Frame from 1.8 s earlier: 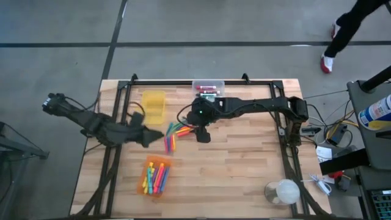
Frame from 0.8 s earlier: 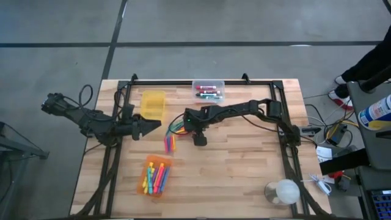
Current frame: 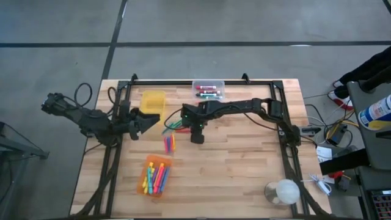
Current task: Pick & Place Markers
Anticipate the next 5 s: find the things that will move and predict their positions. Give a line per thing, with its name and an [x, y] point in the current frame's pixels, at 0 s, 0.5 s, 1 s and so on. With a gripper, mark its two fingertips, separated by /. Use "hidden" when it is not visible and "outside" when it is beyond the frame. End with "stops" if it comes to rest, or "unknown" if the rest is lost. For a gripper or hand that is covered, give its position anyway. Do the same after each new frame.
pink highlighter: [183, 131] [170, 123] [162, 111] [160, 108] [157, 107] [155, 105] [154, 106] [152, 107] [150, 109] [152, 111] [153, 116]
robot's left gripper: [159, 115]/[159, 118] [152, 103]/[152, 109] [146, 97]/[147, 103] [150, 98]/[152, 104] [151, 99]/[152, 104] [151, 101]/[151, 102] [151, 100]/[151, 103] [151, 99]/[151, 104] [152, 98]/[151, 102] [152, 100]/[152, 102] [153, 106]/[153, 107]
robot's right gripper: [192, 133]/[192, 131] [178, 127]/[178, 125] [170, 116]/[170, 113] [166, 114]/[166, 112] [163, 114]/[163, 111] [163, 114]/[163, 111] [161, 115]/[161, 112] [160, 115]/[160, 112] [159, 118]/[159, 116] [158, 116]/[158, 113] [170, 128]/[171, 117]

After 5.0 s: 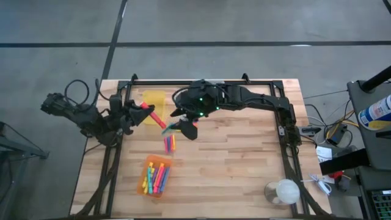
pink highlighter: [153, 116] [156, 142] [158, 168] [162, 178] stops
robot's left gripper: [153, 106]/[153, 107] [160, 140]/[161, 140] [158, 174]/[160, 174] [154, 173]/[158, 174] [165, 144]/[169, 144] [164, 122]/[168, 123] [167, 120]/[171, 123] [168, 122]/[171, 125] [166, 122]/[169, 125] [168, 124]/[171, 127] [168, 125]/[170, 128]
robot's right gripper: [170, 128]/[171, 117] [188, 134]/[188, 121] [194, 133]/[192, 120] [196, 133]/[192, 121] [197, 124]/[195, 112] [196, 126]/[197, 116] [187, 123]/[191, 115] [185, 121]/[189, 114] stops

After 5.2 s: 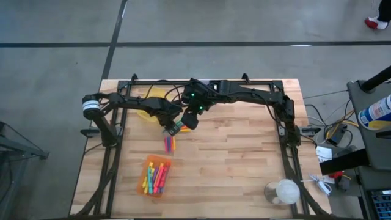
orange marker: [189, 126] [189, 126] [189, 126] [189, 126] [189, 126] [189, 126] [189, 126] [189, 125] [188, 121] [187, 118] [182, 109]
robot's left gripper: [169, 125]/[171, 127] [172, 125]/[172, 125] [172, 125]/[172, 125] [168, 114]/[168, 114] [166, 110]/[166, 111] [168, 109]/[169, 110] [168, 109]/[169, 110] [169, 106]/[171, 107] [170, 106]/[171, 107] [170, 106]/[171, 107] [170, 88]/[171, 90]
robot's right gripper: [182, 120]/[185, 112] [182, 120]/[185, 112] [186, 122]/[190, 115] [188, 126]/[190, 117] [191, 130]/[191, 122] [192, 126]/[193, 119] [193, 127]/[192, 121] [193, 131]/[192, 125] [193, 130]/[193, 129] [190, 125]/[190, 124] [183, 107]/[183, 106]

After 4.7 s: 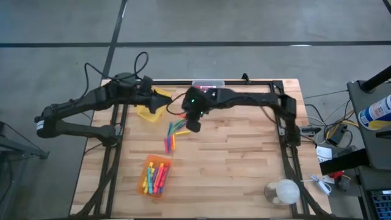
orange marker: [186, 116] [180, 104] [173, 91] [171, 89] [170, 89] [166, 91] [153, 93] hidden [152, 105] [154, 108] [156, 110]
robot's left gripper: [171, 99]/[172, 101] [169, 86]/[171, 88] [169, 86]/[170, 87] [171, 85]/[172, 87] [172, 86]/[172, 86] [169, 86]/[169, 87] [150, 91]/[151, 91] [150, 99]/[151, 99] [151, 102]/[153, 103] [151, 102]/[154, 104] [152, 99]/[155, 100]
robot's right gripper: [186, 119]/[186, 118] [180, 101]/[180, 100] [176, 95]/[176, 94] [174, 95]/[174, 94] [173, 96]/[174, 94] [176, 102]/[178, 98] [179, 108]/[182, 101] [178, 108]/[181, 101] [178, 111]/[181, 104] [178, 110]/[181, 103] [181, 113]/[184, 106]

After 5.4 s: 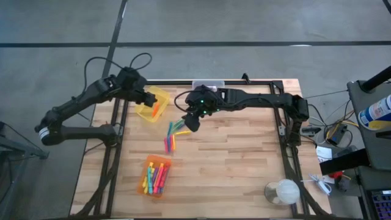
purple marker: [190, 119] [190, 119] [190, 119] [190, 119] [190, 119] [189, 117] [181, 109] [174, 102] [167, 94] [164, 88] [161, 82]
robot's left gripper: [154, 99]/[156, 100] [156, 87]/[156, 87] [152, 83]/[151, 84] [154, 82]/[153, 83] [153, 83]/[153, 83] [154, 82]/[153, 82] [154, 82]/[154, 82] [154, 81]/[154, 82] [152, 73]/[153, 75] [155, 74]/[156, 75] [156, 76]/[157, 77]
robot's right gripper: [182, 117]/[185, 111] [188, 112]/[192, 107] [192, 118]/[195, 112] [192, 124]/[195, 118] [191, 121]/[193, 116] [192, 123]/[194, 119] [192, 122]/[192, 122] [183, 113]/[184, 112] [172, 97]/[173, 96] [167, 90]/[168, 89] [164, 83]/[164, 82]

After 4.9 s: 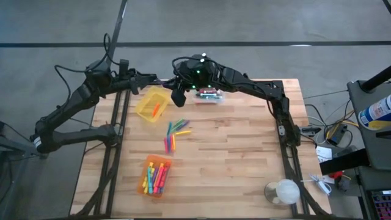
purple marker: [161, 82] [160, 79] [160, 79] [159, 76] [156, 90] [154, 104] [156, 111] stops
robot's left gripper: [156, 75]/[156, 76] [157, 73]/[157, 74] [157, 74]/[157, 74] [155, 71]/[155, 71] [150, 88]/[151, 88] [151, 101]/[152, 102] [154, 104]/[157, 106] [154, 100]/[158, 101] [154, 87]/[157, 87] [152, 76]/[152, 77] [149, 72]/[149, 73]
robot's right gripper: [165, 86]/[165, 85] [163, 83]/[164, 82] [163, 83]/[163, 82] [166, 95]/[168, 88] [167, 96]/[170, 87] [167, 97]/[170, 88] [167, 98]/[170, 90] [174, 105]/[176, 96] [184, 123]/[184, 115] [185, 132]/[184, 124] [187, 138]/[185, 130]

